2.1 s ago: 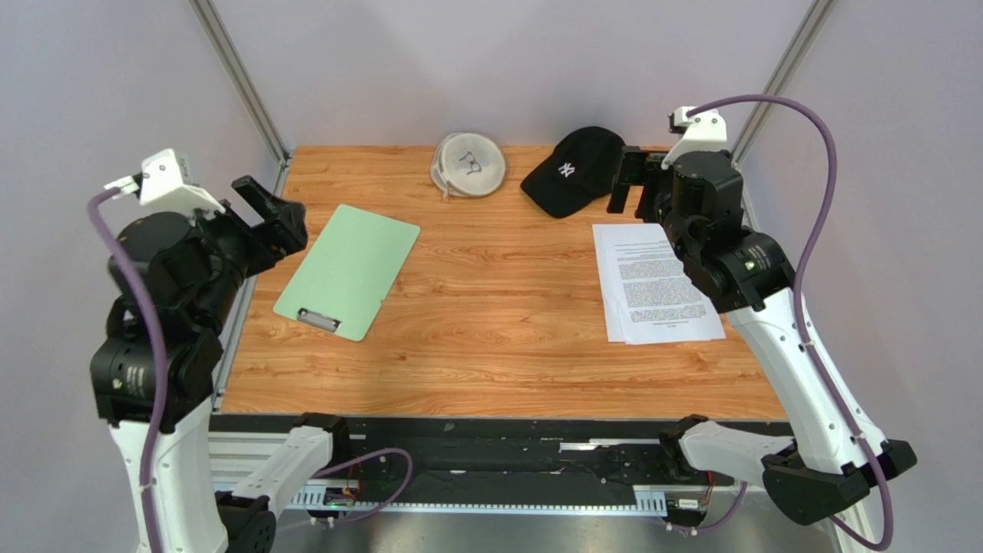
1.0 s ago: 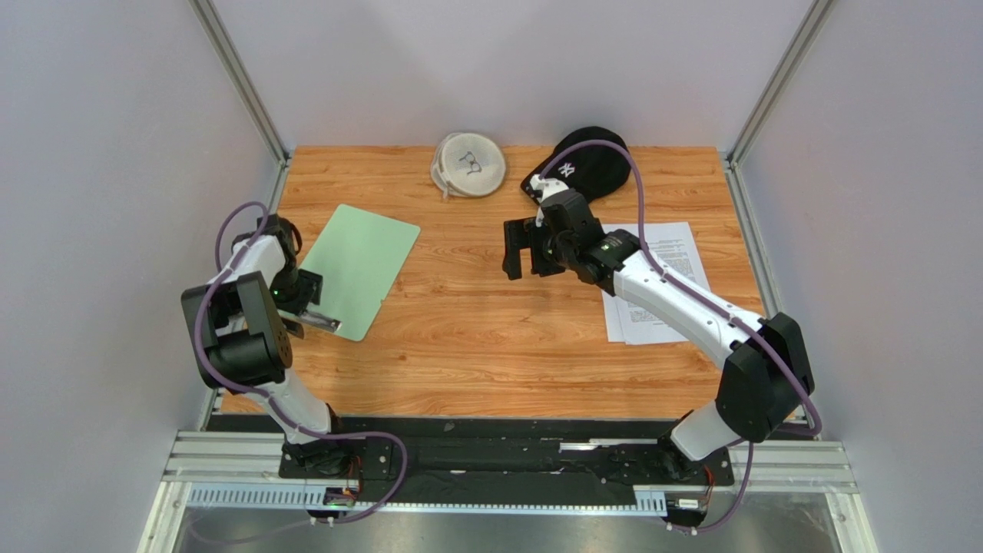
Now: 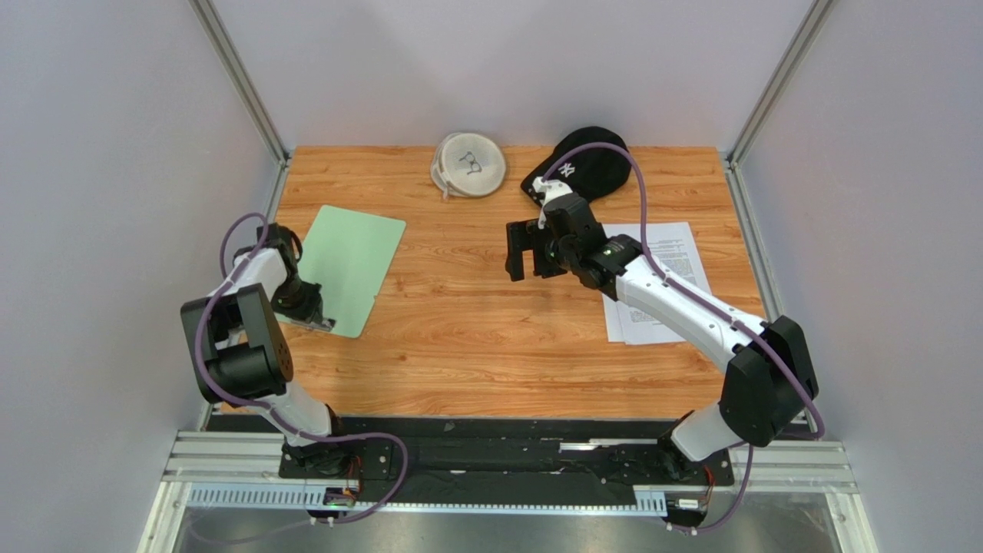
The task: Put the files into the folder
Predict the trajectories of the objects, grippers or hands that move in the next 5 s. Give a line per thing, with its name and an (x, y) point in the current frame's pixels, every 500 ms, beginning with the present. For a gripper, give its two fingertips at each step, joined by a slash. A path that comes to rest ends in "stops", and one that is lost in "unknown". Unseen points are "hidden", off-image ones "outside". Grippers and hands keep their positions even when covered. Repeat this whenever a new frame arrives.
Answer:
green clipboard folder: (339, 270) (338, 272) (338, 272) (339, 272) (352, 284) (385, 332) (382, 349) (382, 349) (384, 348) (399, 343) (428, 338)
robot's left gripper: (317, 322)/(317, 322) (309, 309)/(314, 303) (308, 240)/(314, 232) (297, 229)/(305, 209) (326, 236)/(334, 218) (409, 281)/(423, 269) (304, 277)/(327, 259) (284, 327)/(315, 318) (299, 334)/(324, 334) (345, 314)/(348, 314) (351, 291)/(379, 286)
robot's right gripper: (509, 266)/(551, 258) (508, 271)/(550, 262) (507, 270)/(548, 262) (507, 274)/(549, 266) (508, 274)/(549, 266) (505, 275)/(546, 266) (442, 320)/(478, 309) (397, 354)/(429, 339) (403, 350)/(434, 337) (423, 333)/(455, 323) (445, 320)/(479, 308)

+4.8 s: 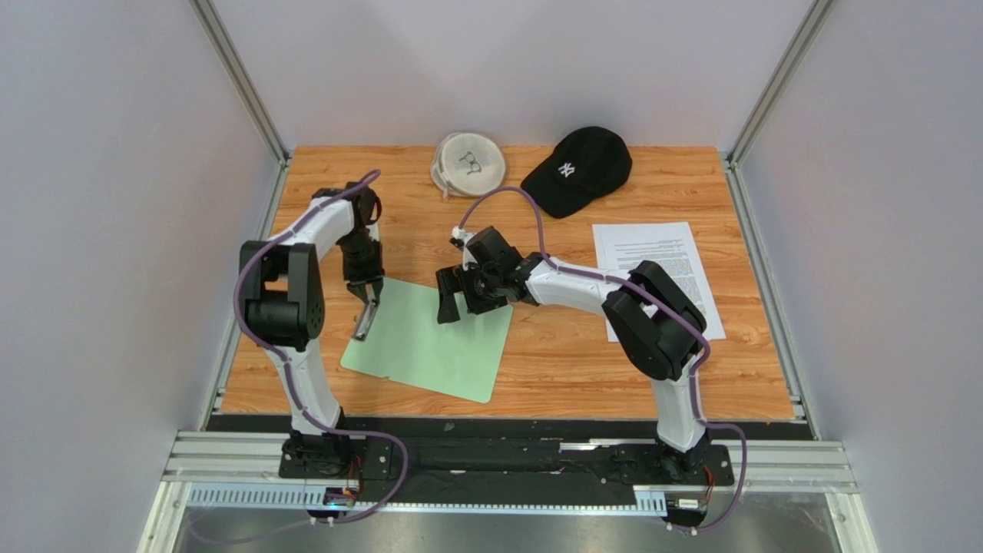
robot's left gripper: (367, 302)/(376, 301) (349, 314)/(374, 310) (356, 322)/(368, 320) (370, 325)/(380, 323) (409, 262)/(437, 258) (617, 269)/(634, 270) (630, 285)/(645, 281) (628, 288)/(644, 282) stops
robot's right gripper: (440, 320)/(473, 310) (460, 332)/(494, 320) (469, 332)/(504, 322) (474, 307)/(510, 300) (533, 250)/(574, 254) (673, 296)/(700, 332) (687, 311)/(715, 348) (698, 310)/(726, 346) (690, 294)/(716, 329) (678, 274)/(703, 307) (678, 266)/(703, 298)

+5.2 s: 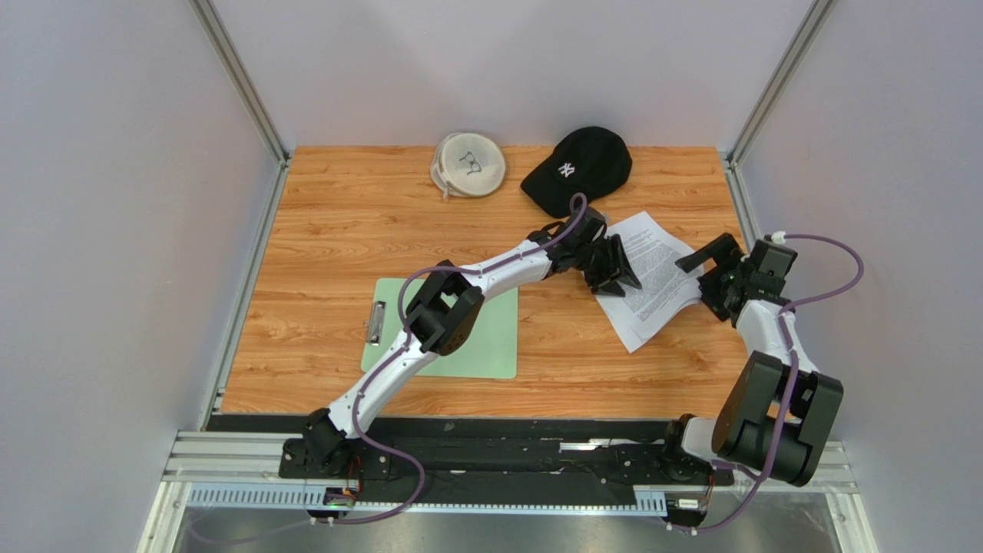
printed paper sheet: (650, 280) (648, 278) (645, 279) (645, 276) (647, 276) (650, 273) (621, 266) (513, 262) (460, 315) (476, 337) (470, 328)
robot's left gripper: (625, 294)/(640, 286) (625, 294)/(639, 287) (625, 295)/(639, 287) (625, 295)/(639, 287) (625, 295)/(639, 287) (625, 296)/(640, 287) (583, 269)/(610, 261) (346, 252)/(378, 241) (346, 296)/(376, 281) (352, 307)/(377, 297) (357, 311)/(381, 310)
robot's right gripper: (679, 261)/(703, 295) (683, 255)/(702, 291) (678, 260)/(694, 294) (681, 249)/(698, 284) (668, 267)/(681, 303) (671, 281)/(680, 302) (674, 232)/(674, 232) (476, 258)/(476, 258) (496, 296)/(496, 297) (518, 321)/(518, 321) (513, 315)/(514, 315)

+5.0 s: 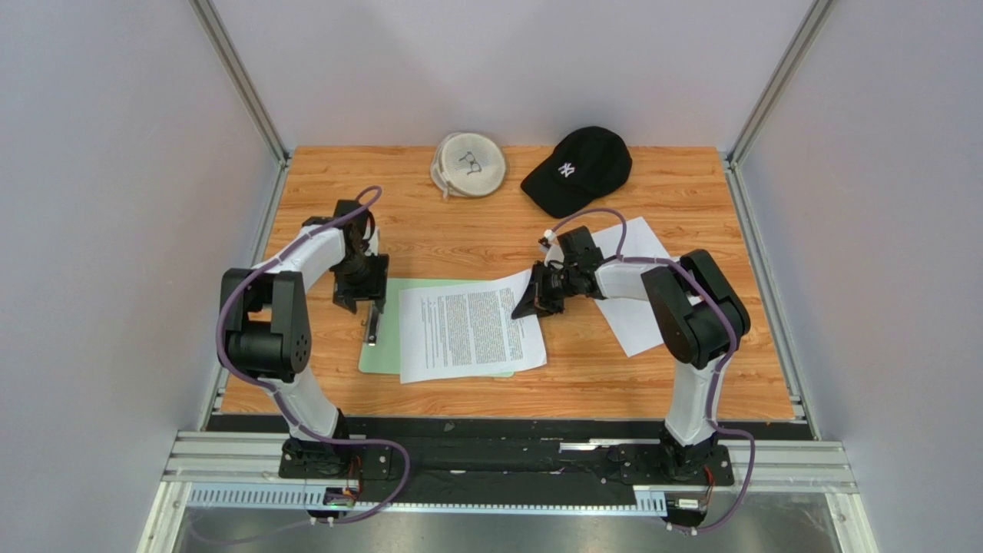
green clipboard folder: (438, 327) (438, 327) (442, 327) (442, 327) (442, 327) (447, 329) (462, 327) (468, 327) stops
printed paper sheet: (470, 329) (476, 320) (475, 321) (475, 321) (475, 321) (475, 321) (475, 320) (480, 320) (485, 316) stops
robot's left gripper: (357, 311)/(381, 310) (360, 315)/(377, 316) (364, 317)/(384, 318) (368, 320)/(384, 321) (371, 324)/(382, 325) (377, 326)/(387, 326) (391, 328)/(401, 327) (397, 328)/(407, 328) (396, 329)/(412, 329) (399, 329)/(407, 329) (404, 329)/(413, 329)
robot's right gripper: (513, 315)/(514, 315) (518, 308)/(519, 308) (518, 309)/(518, 309) (518, 309)/(518, 309) (518, 309)/(518, 309) (517, 309)/(519, 310) (513, 302)/(529, 306) (527, 307)/(530, 307) (533, 305)/(534, 305) (532, 307)/(533, 307) (534, 301)/(557, 305)

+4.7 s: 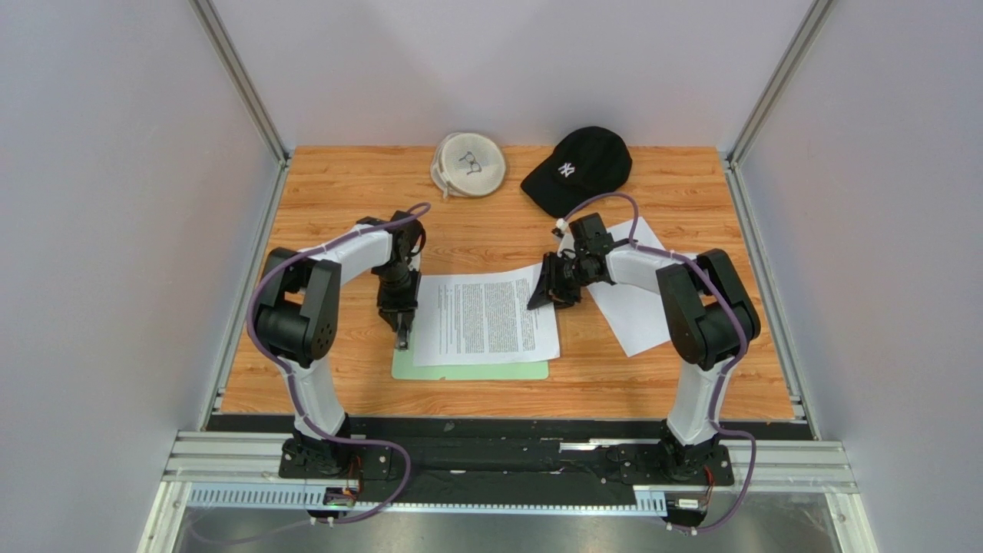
green clipboard folder: (470, 330) (480, 326) (487, 323) (490, 323) stops
printed paper sheet: (485, 316) (492, 314) (497, 312) (502, 313) (499, 315) (504, 315) (516, 311) stops
robot's left gripper: (400, 329)/(409, 329) (409, 329)/(418, 328) (414, 328)/(422, 326) stops
robot's right gripper: (529, 306)/(537, 309) (541, 292)/(568, 294) (471, 317)/(476, 318) (472, 318)/(477, 319) (467, 321)/(471, 321) (472, 320)/(476, 321) (480, 304)/(503, 304) (475, 317)/(501, 313) (461, 355)/(487, 330) (455, 354)/(477, 328) (455, 348)/(464, 339)

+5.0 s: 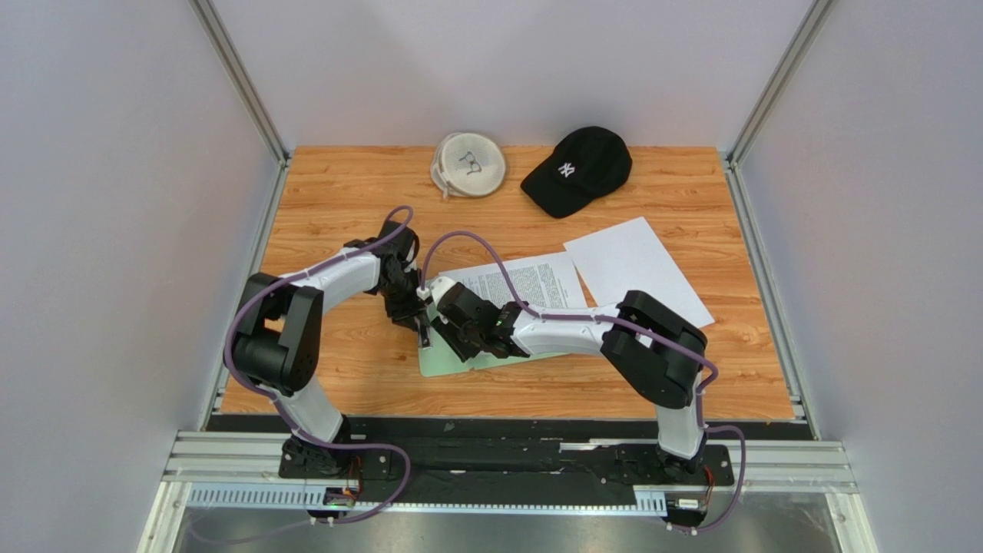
printed paper sheet: (515, 306) (508, 306) (505, 309) (505, 313) (505, 320) stops
robot's right gripper: (456, 347)/(464, 339) (455, 345)/(457, 344) (454, 347)/(455, 346) (448, 348)/(449, 348) (444, 352)/(445, 351) (442, 361)/(444, 360) (438, 358)/(440, 357) (433, 363)/(441, 357) (429, 361)/(445, 349) (469, 306)/(492, 300) (549, 287)/(581, 292)

